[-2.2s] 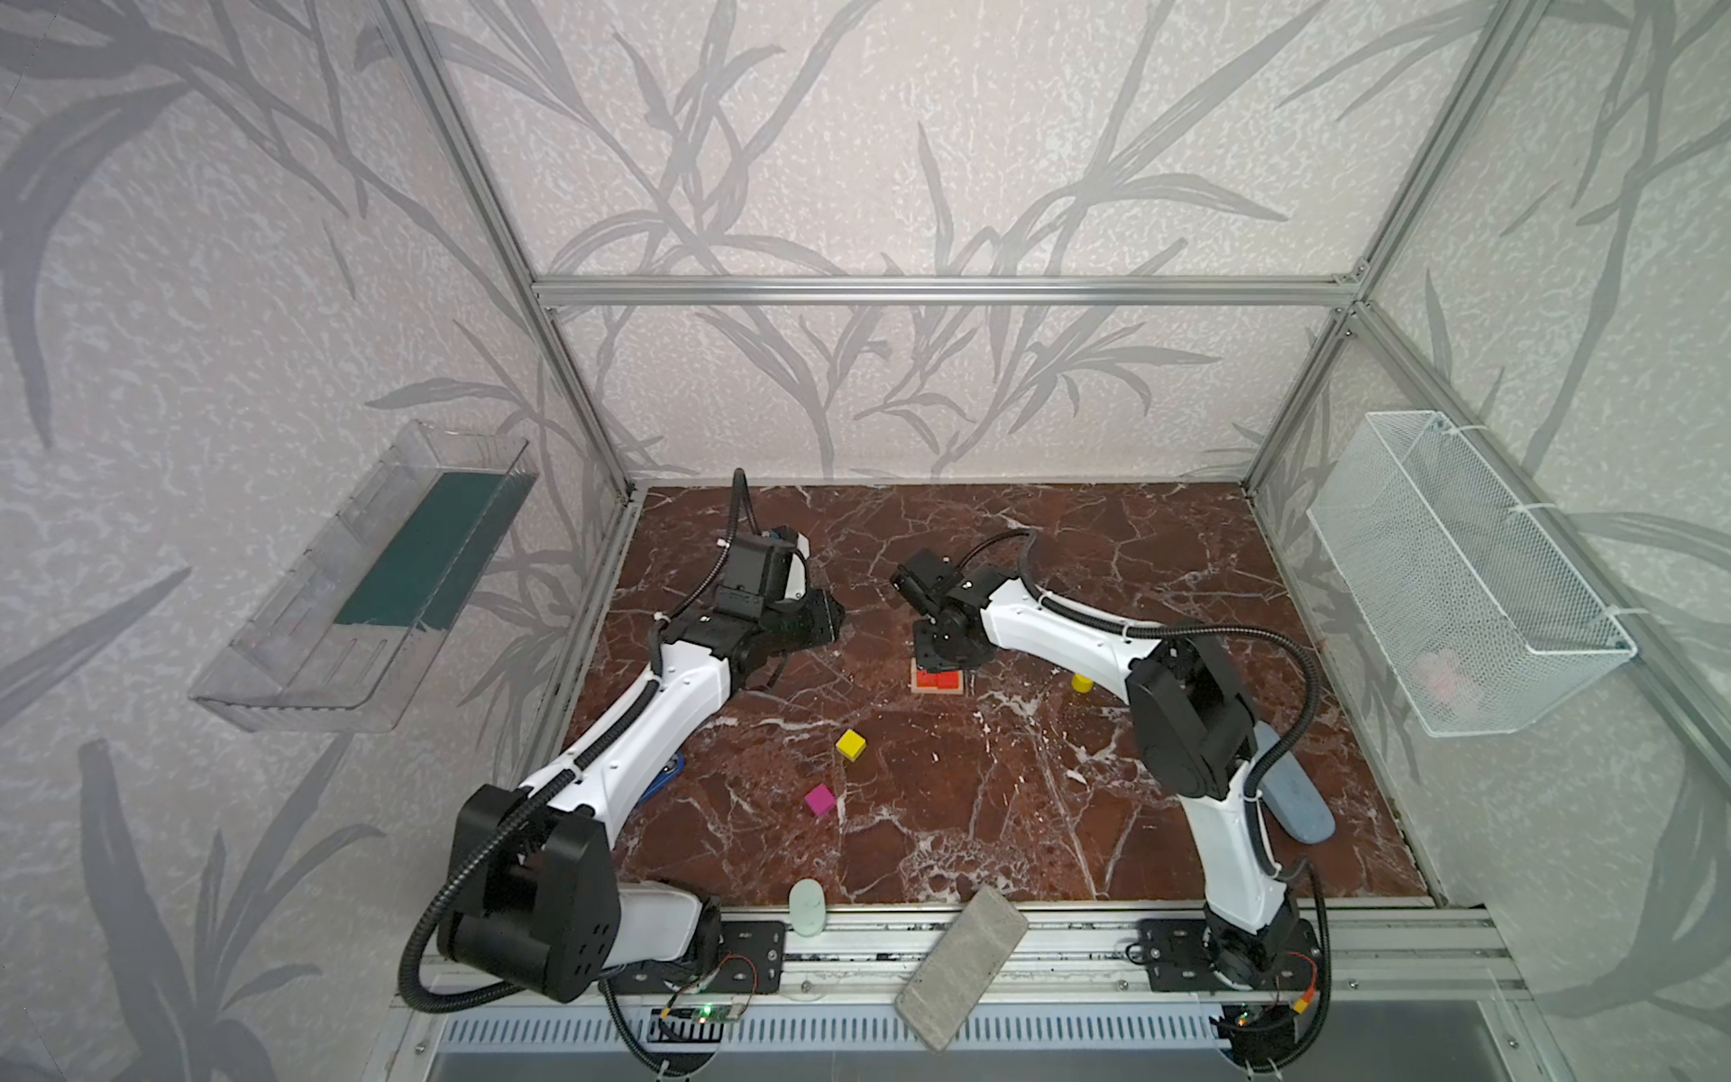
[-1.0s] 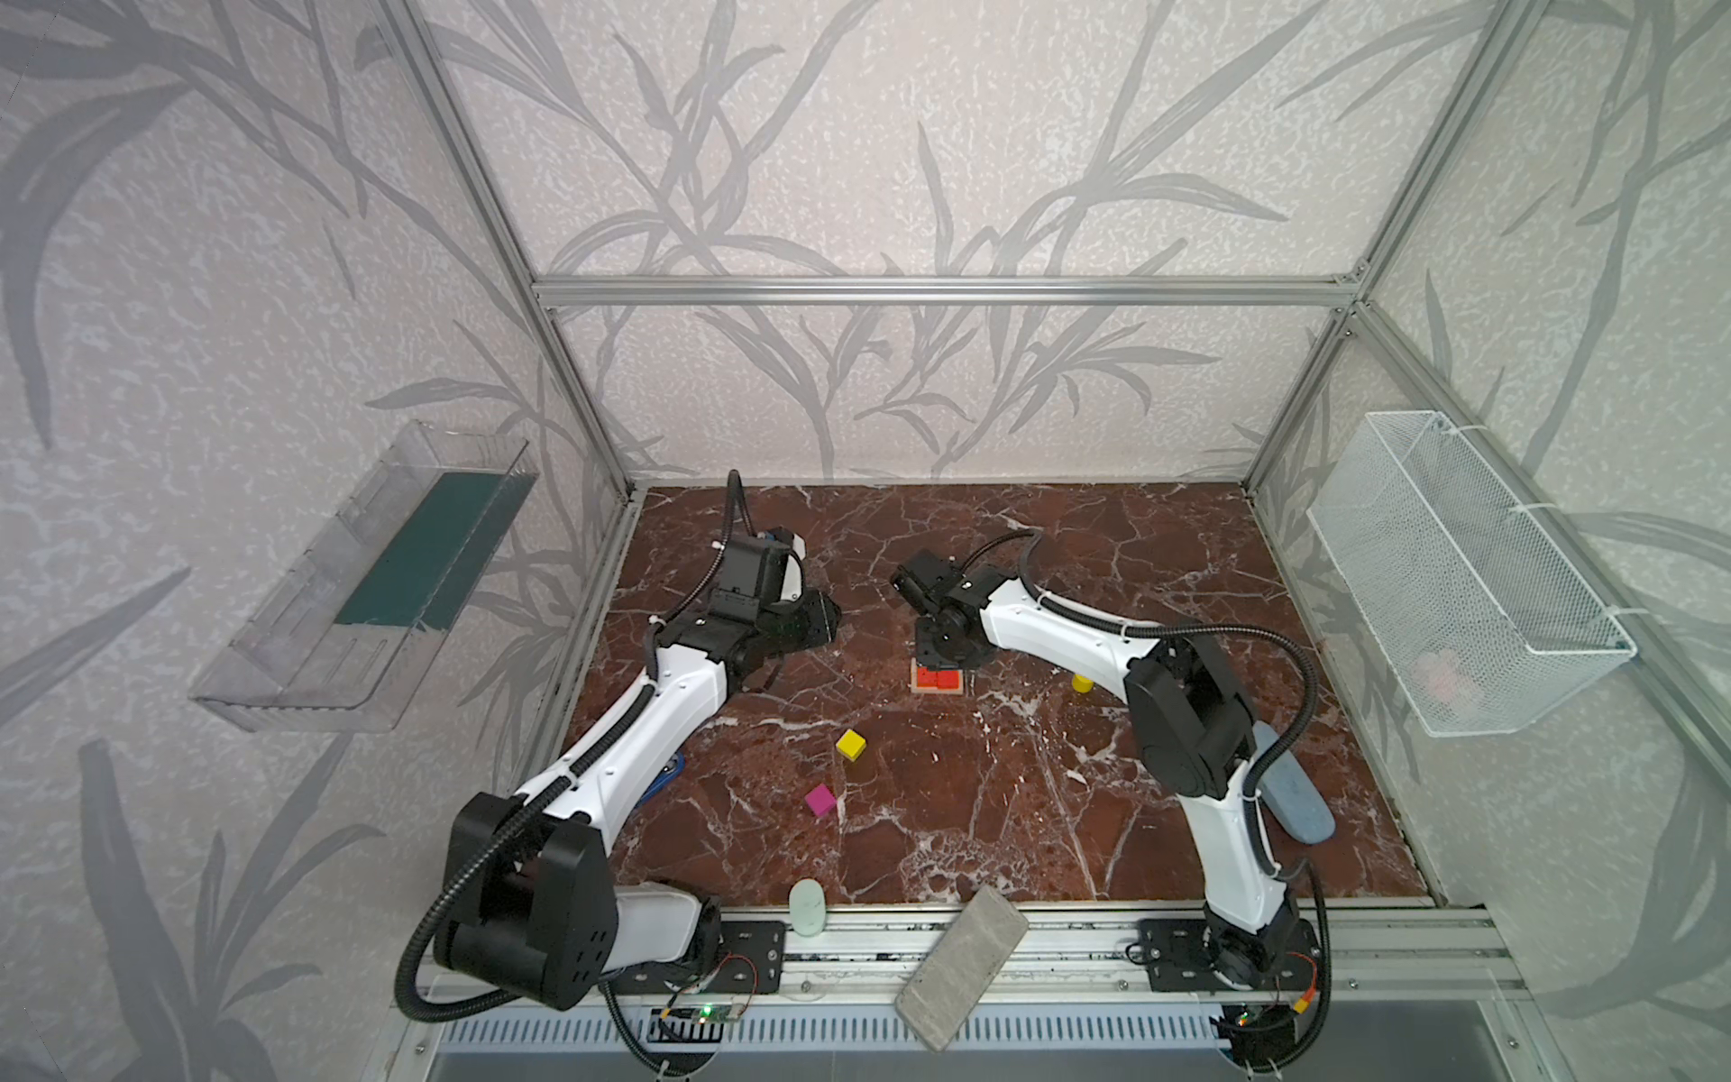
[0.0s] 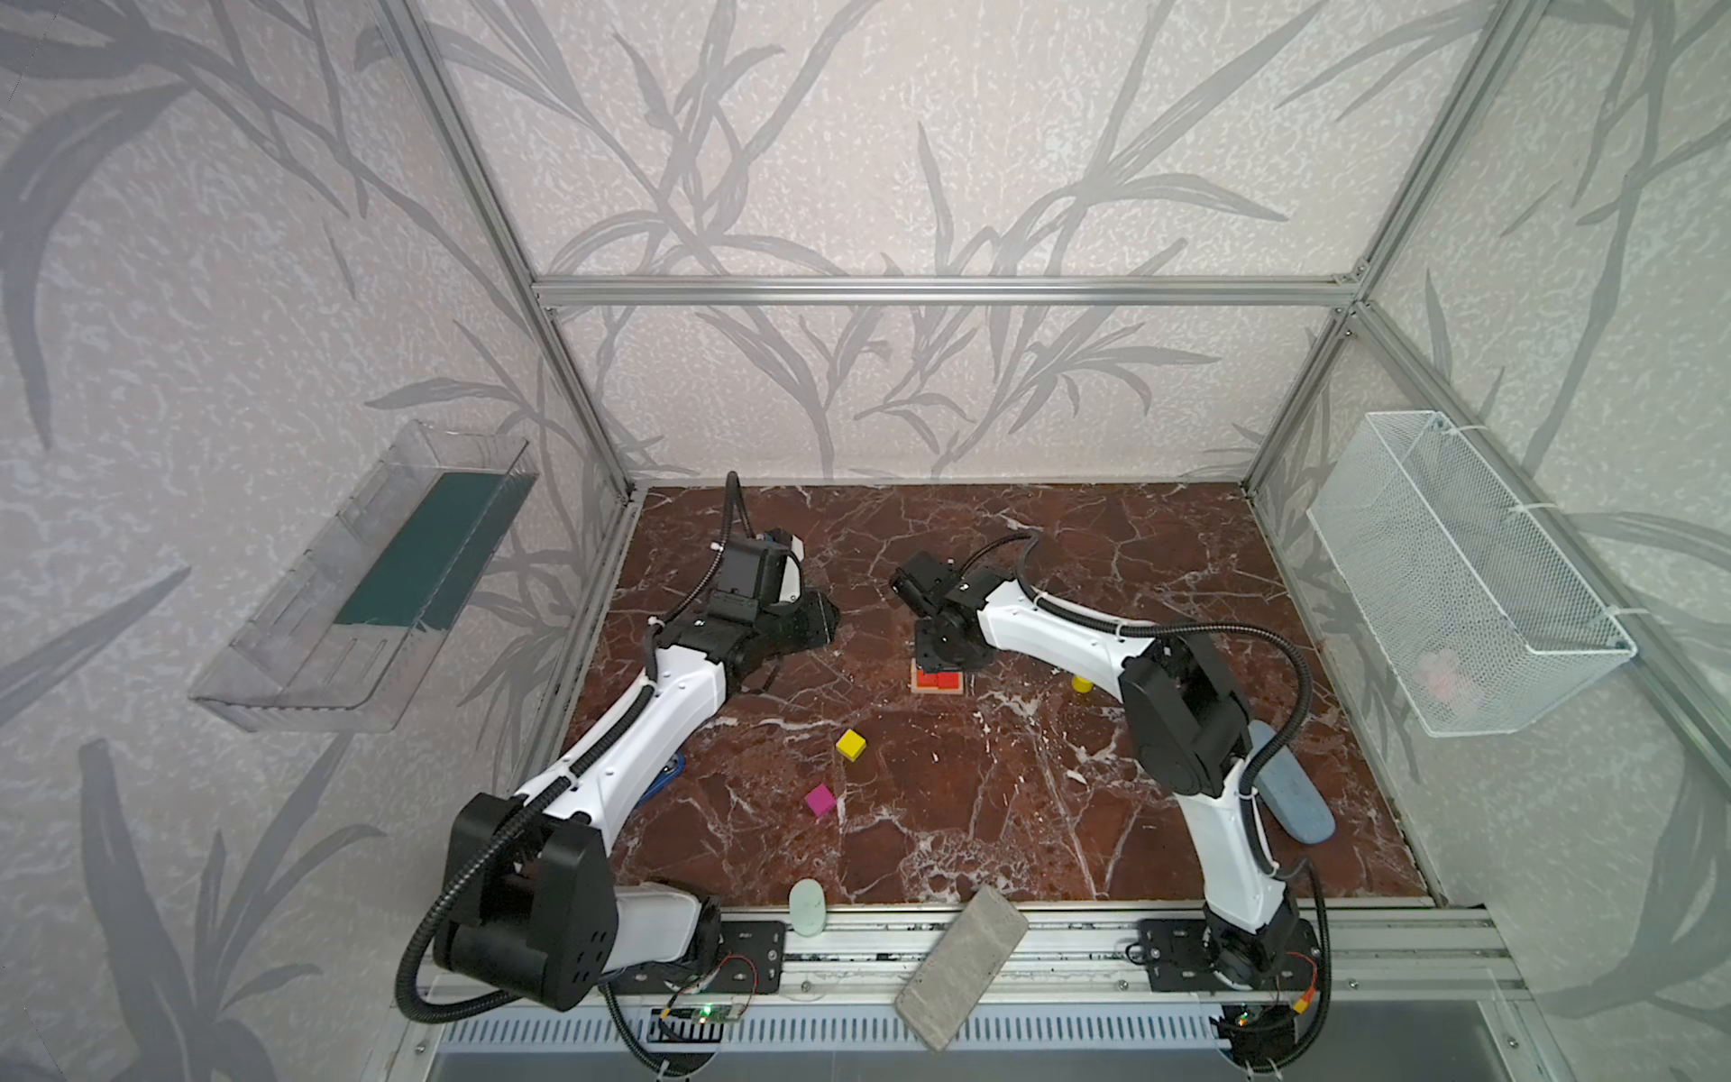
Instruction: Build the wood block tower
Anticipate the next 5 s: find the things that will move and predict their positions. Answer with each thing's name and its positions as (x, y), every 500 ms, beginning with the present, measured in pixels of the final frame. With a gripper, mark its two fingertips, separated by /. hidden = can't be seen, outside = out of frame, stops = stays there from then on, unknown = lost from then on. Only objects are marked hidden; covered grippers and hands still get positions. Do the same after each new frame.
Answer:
robot's left gripper: (819, 618)/(838, 614) (819, 618)/(838, 613) (816, 618)/(835, 613) (801, 683)/(825, 679) (807, 759)/(843, 754) (796, 806)/(834, 795) (801, 803)/(842, 790) (797, 813)/(835, 801) (798, 810)/(829, 800) stops
robot's right gripper: (935, 657)/(960, 657) (932, 658)/(963, 658) (938, 640)/(973, 641) (932, 614)/(968, 616) (964, 627)/(999, 630) (996, 620)/(1032, 626) stops

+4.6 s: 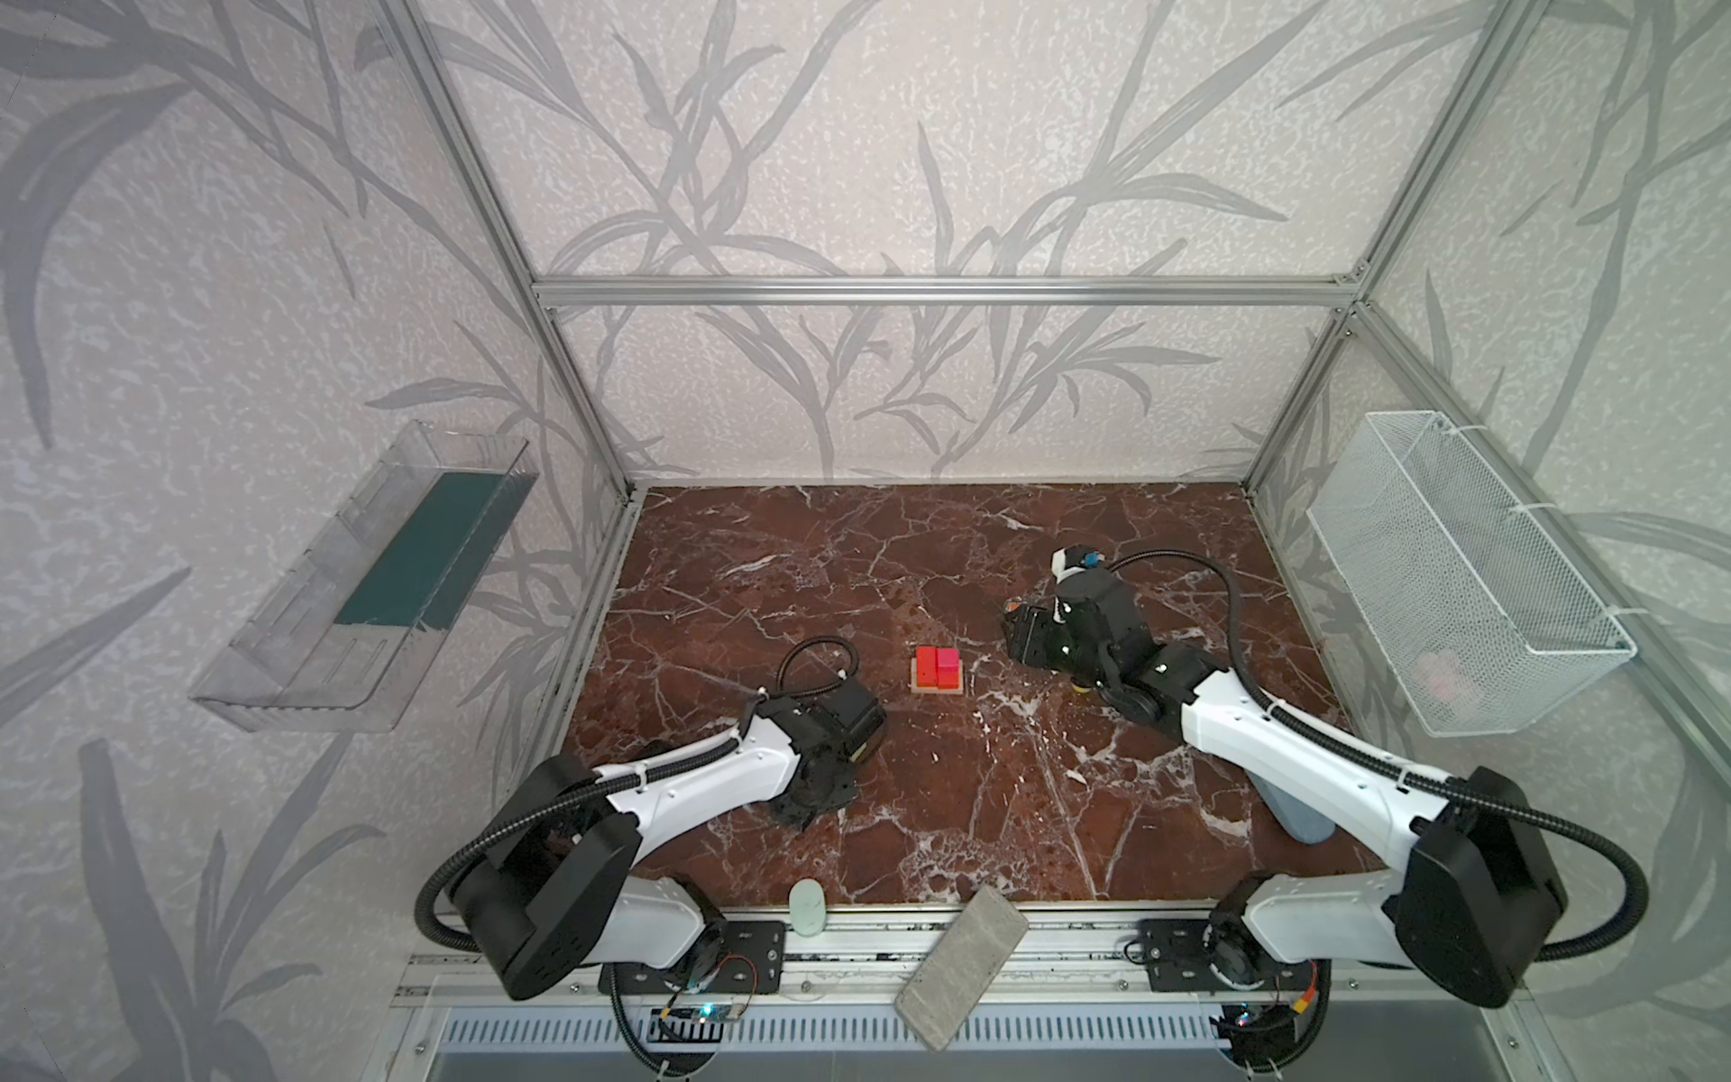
robot's left gripper: (801, 806)/(829, 797) (808, 802)/(826, 796) (811, 797)/(827, 792) (842, 715)/(858, 714) (883, 662)/(898, 664) (908, 654)/(923, 655) stops

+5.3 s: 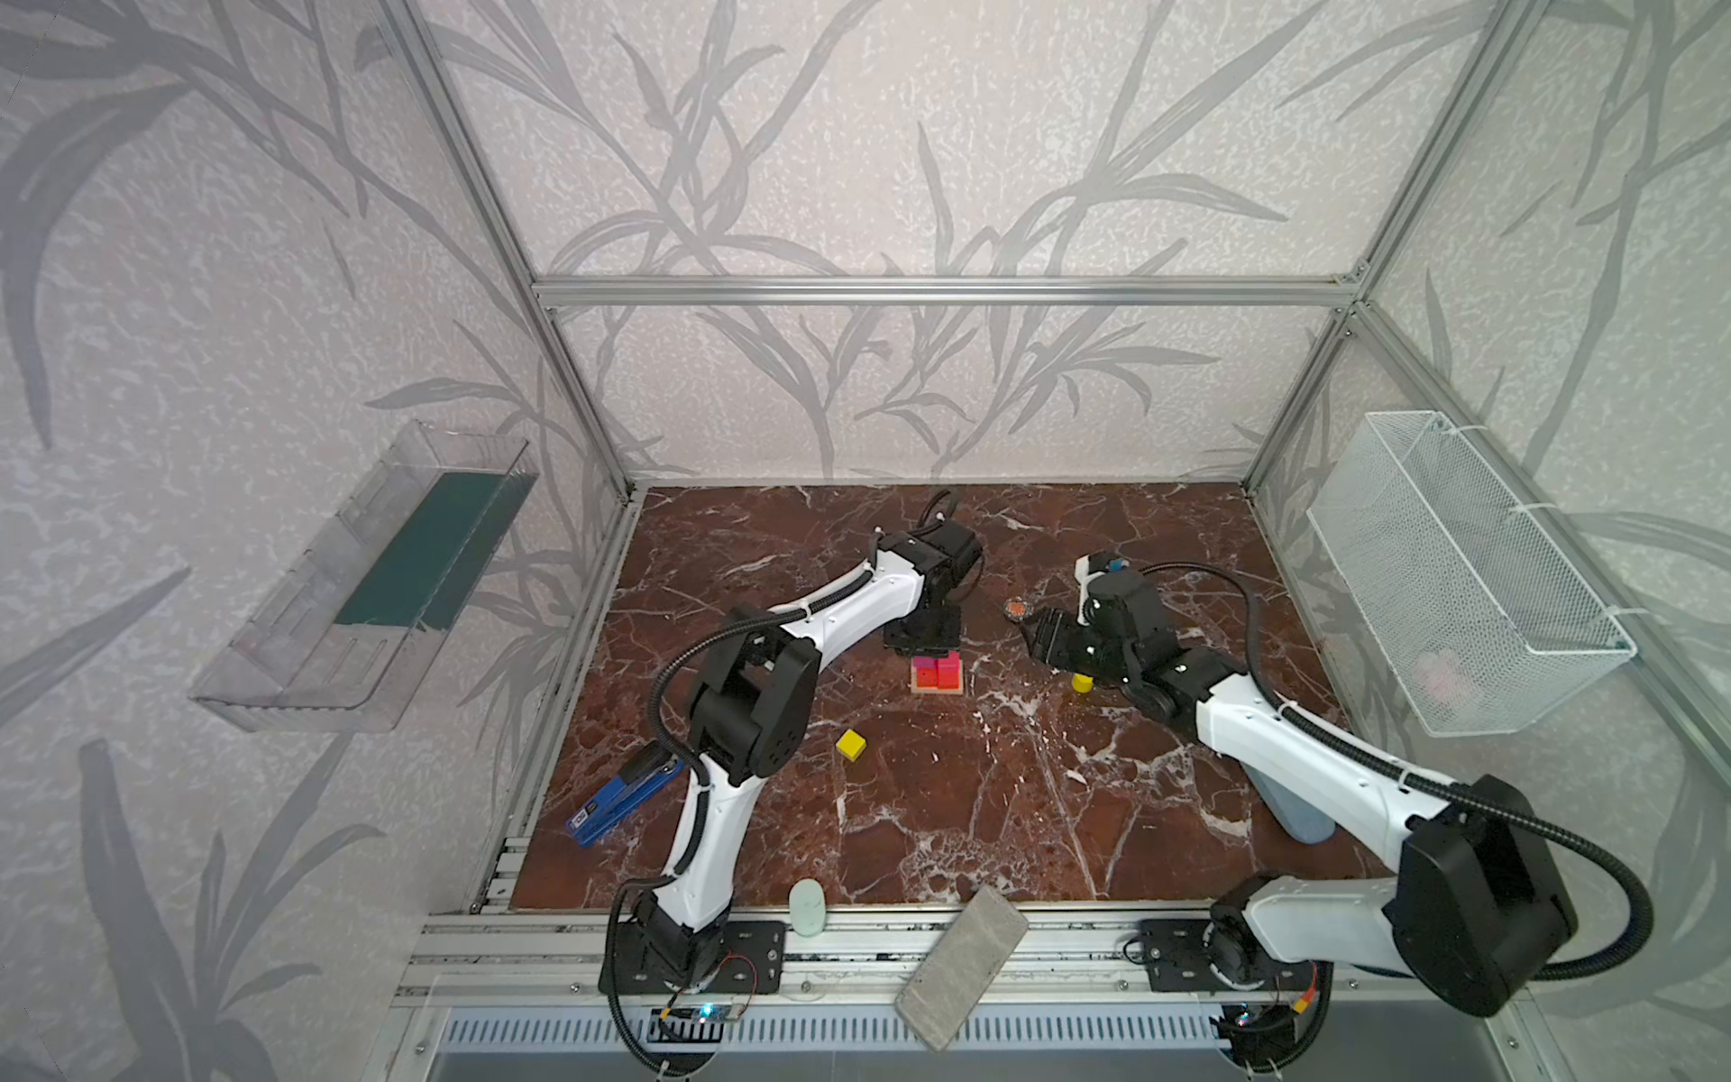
robot's right gripper: (1023, 624)/(1056, 634) (1023, 625)/(1055, 634) (1022, 625)/(1055, 635) (1022, 626)/(1054, 636) (1020, 628)/(1052, 638) (1000, 640)/(1030, 650) (972, 644)/(993, 651) (959, 651)/(977, 657) (954, 653)/(972, 659) stops

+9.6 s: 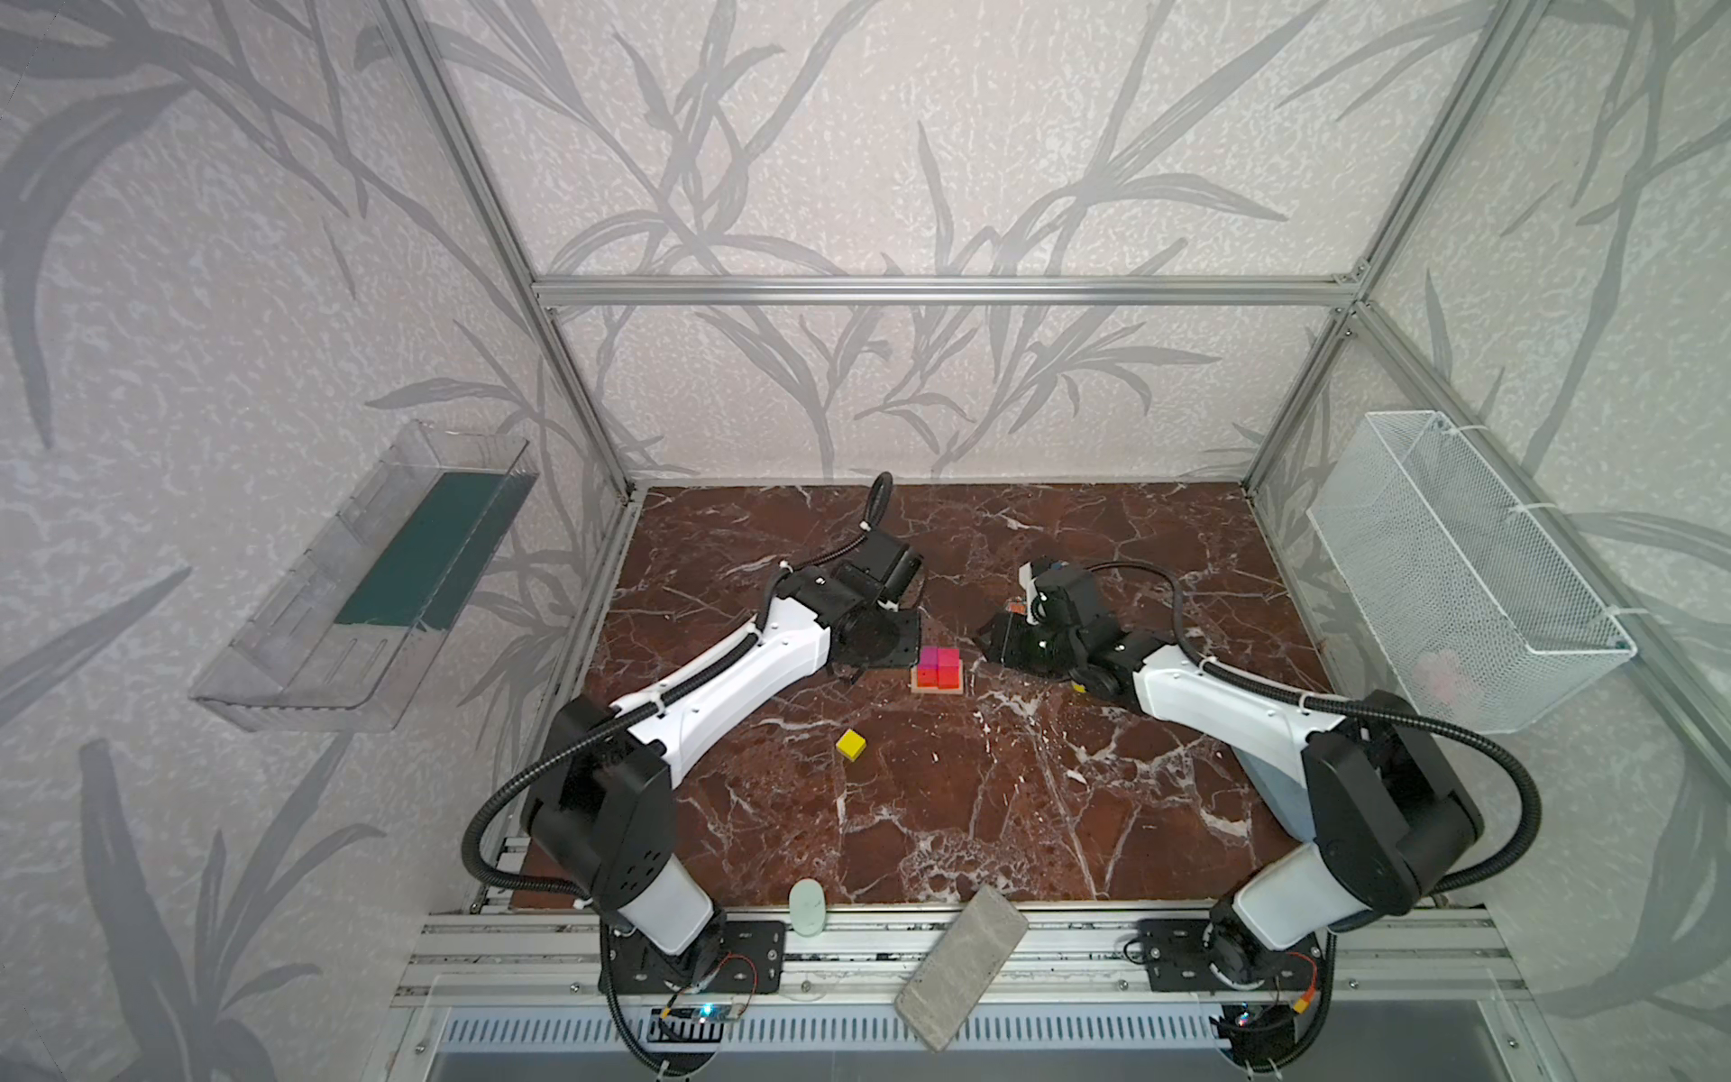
robot's left gripper: (886, 650)/(911, 650) (833, 710)/(870, 711) (811, 752)/(867, 751) (831, 752)/(883, 740) (841, 757)/(882, 746) (844, 747)/(877, 740) (846, 746)/(877, 741) (834, 748)/(864, 745) stops
robot's right gripper: (973, 637)/(998, 645) (992, 638)/(1019, 647) (999, 634)/(1026, 644) (1005, 637)/(1032, 647) stops

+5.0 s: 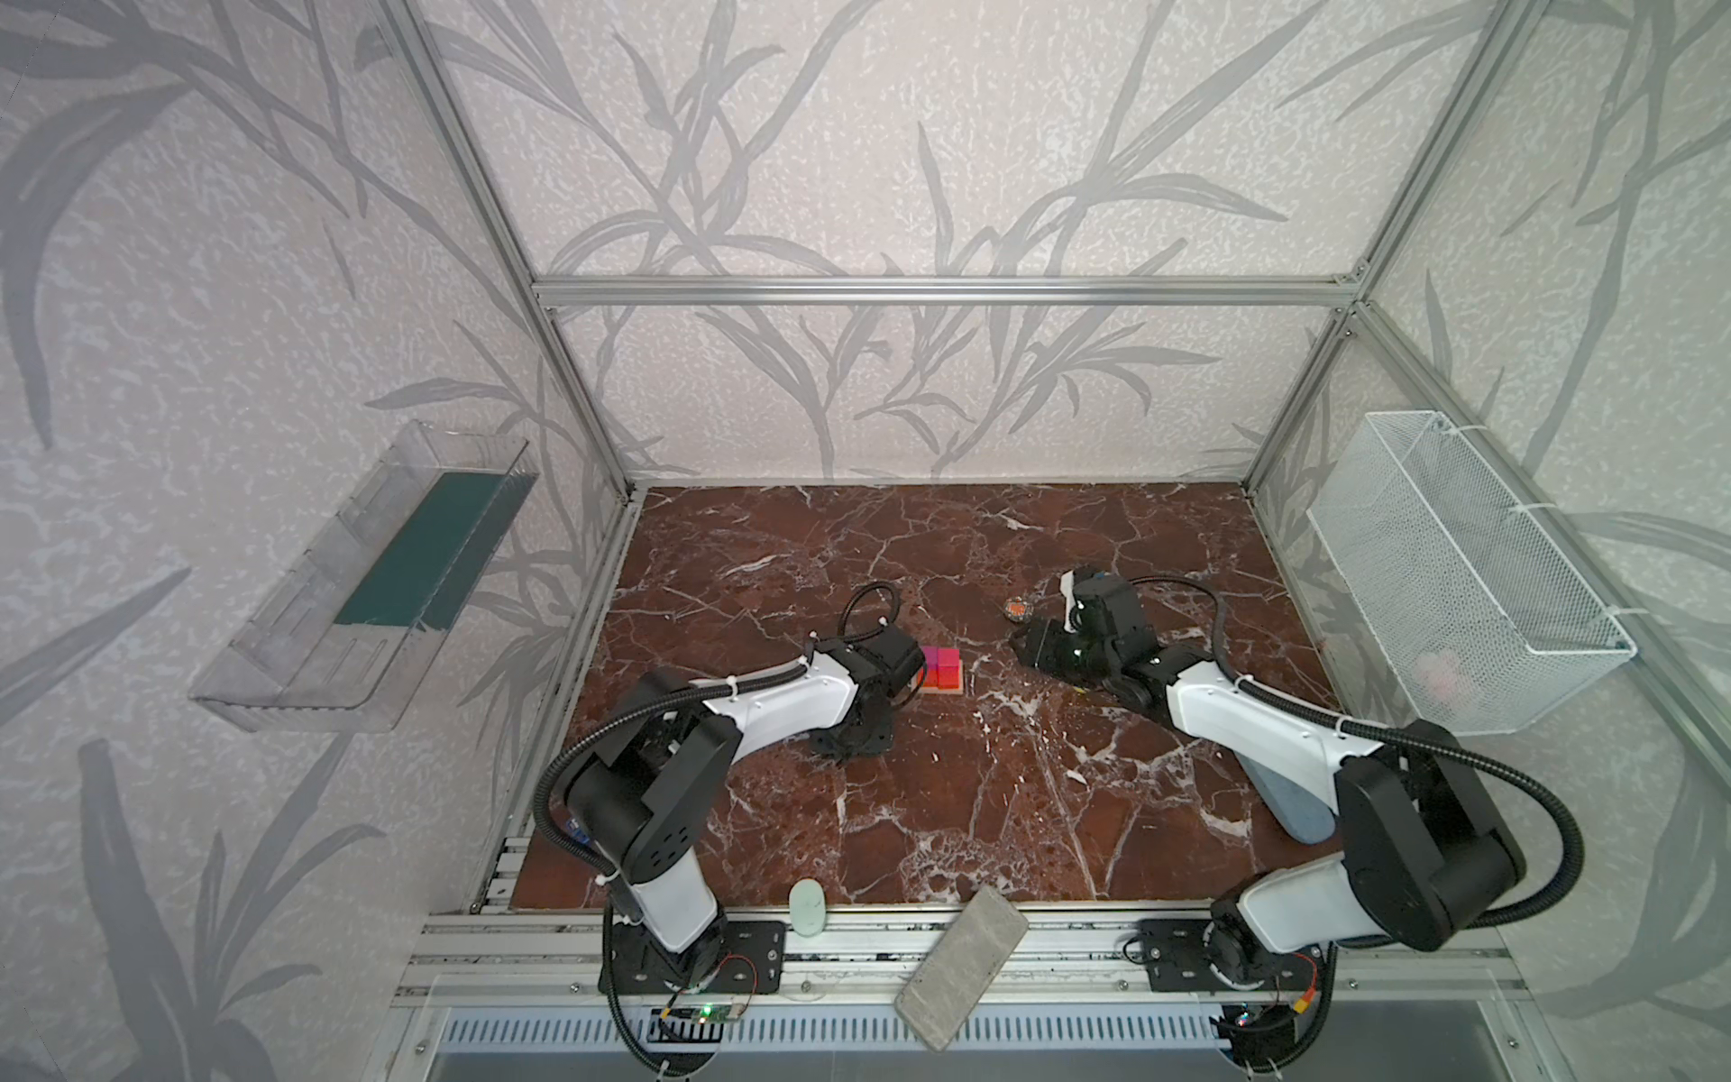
robot's left gripper: (838, 747)/(862, 746) (838, 744)/(863, 743) (843, 743)/(860, 742) (870, 696)/(886, 695) (906, 656)/(922, 655) (933, 652)/(949, 652) stops

